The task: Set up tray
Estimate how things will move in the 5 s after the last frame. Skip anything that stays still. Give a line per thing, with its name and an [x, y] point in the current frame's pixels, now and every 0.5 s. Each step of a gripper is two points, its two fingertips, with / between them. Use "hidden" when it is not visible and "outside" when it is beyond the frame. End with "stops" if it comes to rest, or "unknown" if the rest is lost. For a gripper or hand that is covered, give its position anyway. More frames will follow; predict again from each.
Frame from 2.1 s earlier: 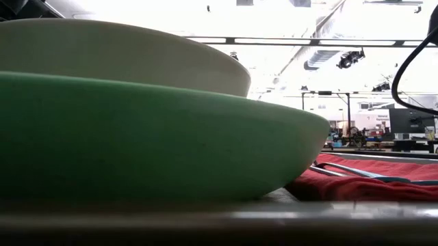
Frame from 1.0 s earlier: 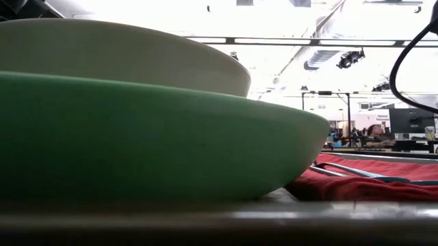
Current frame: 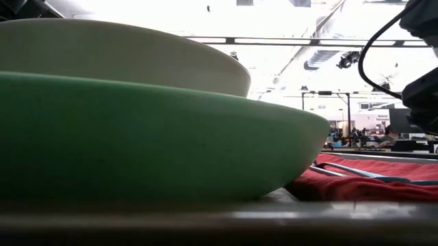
knife with cream handle: hidden hidden hidden hidden hidden hidden hidden [373, 111] [358, 101] [364, 123] [370, 144]
robot's right gripper: outside outside outside [432, 170]/[437, 173] outside [434, 168]/outside [405, 153]/[409, 156] [350, 106]/[353, 109] [331, 98]/[335, 102] [339, 125]/[343, 130] [341, 143]/[345, 148]

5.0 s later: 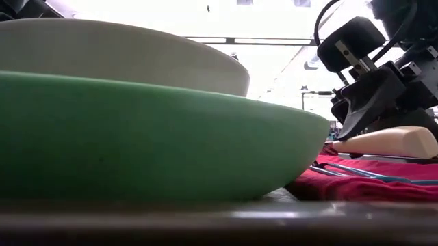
knife with cream handle: [370, 144] [373, 148] [376, 149] [378, 150] [380, 152] [381, 158] [383, 165] [383, 169] stops
robot's right gripper: [341, 143]/[345, 148] [360, 159]/[365, 164] [368, 165]/[372, 169] [374, 168]/[378, 172] [372, 169]/[378, 175] [371, 174]/[376, 180] [368, 174]/[377, 183] [365, 171]/[382, 188] [375, 152]/[387, 164] [365, 119]/[369, 124] [316, 61]/[318, 66]

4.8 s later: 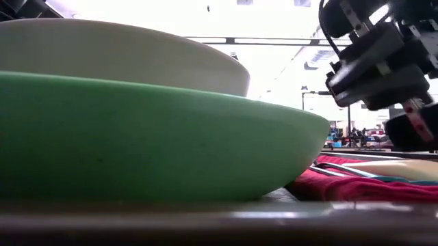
robot's left gripper: [90, 61]/[85, 59] [89, 61]/[85, 59] [90, 61]/[85, 59] [89, 61]/[85, 58] [89, 41]/[83, 38] [86, 11]/[80, 8] [83, 0]/outside [82, 5]/[76, 2] [82, 7]/[76, 4] [81, 11]/[75, 8] [85, 15]/[79, 14]
robot's right gripper: [337, 83]/[340, 88] [298, 30]/[299, 35] [289, 9]/[289, 11] [270, 31]/[270, 31] outside outside outside outside outside outside [342, 4]/[342, 5]

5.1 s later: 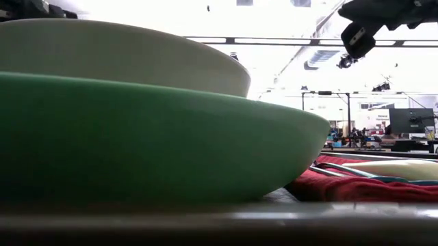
robot's left gripper: [85, 19]/[79, 18] [92, 26]/[88, 26] [97, 39]/[94, 39] [102, 45]/[99, 45] [104, 52]/[101, 53] [104, 53]/[100, 54] [105, 55]/[102, 55] stops
robot's right gripper: [342, 6]/[342, 6] [337, 32]/[337, 32] [342, 42]/[342, 42] [342, 40]/[342, 40] [341, 43]/[341, 43] [342, 53]/[342, 54] [339, 61]/[339, 61] [335, 65]/[335, 65] stops

